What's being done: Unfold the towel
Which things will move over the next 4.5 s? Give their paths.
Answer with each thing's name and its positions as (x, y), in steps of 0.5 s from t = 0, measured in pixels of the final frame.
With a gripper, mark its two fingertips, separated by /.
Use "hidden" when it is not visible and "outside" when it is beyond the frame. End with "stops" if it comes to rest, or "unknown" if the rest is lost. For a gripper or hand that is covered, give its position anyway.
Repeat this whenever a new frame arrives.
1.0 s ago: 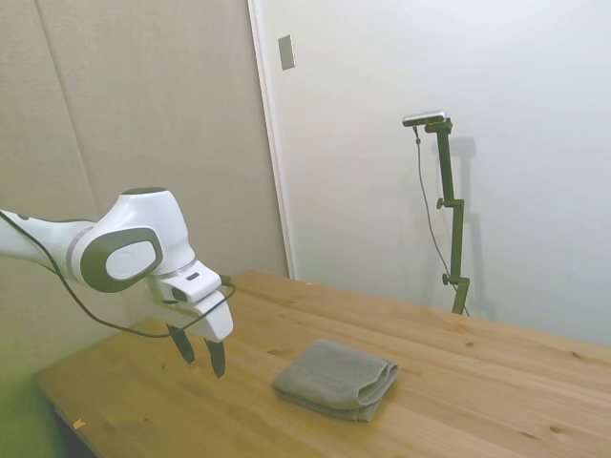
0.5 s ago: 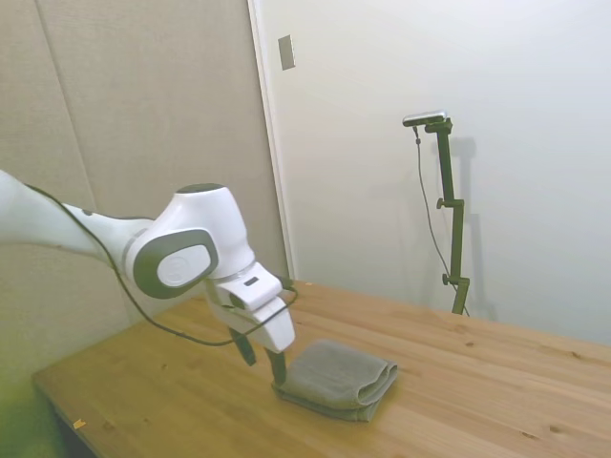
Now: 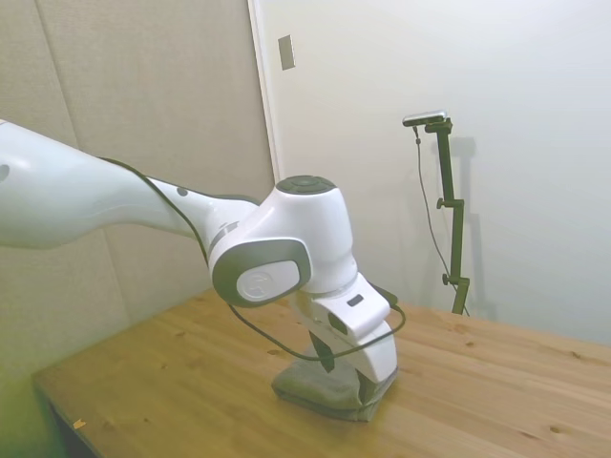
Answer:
gray towel: (336, 380) (336, 380) (336, 380) (336, 380) (336, 380) (336, 380) (334, 377) (324, 365) (311, 365) (308, 369)
gripper: (365, 397)/(332, 368) (371, 412)/(339, 377) (356, 413)/(325, 378) (363, 416)/(334, 385) (356, 406)/(343, 393) (351, 396)/(348, 394) (333, 356)/(333, 356) (284, 307)/(284, 307) (240, 314)/(240, 314) (217, 338)/(217, 338)

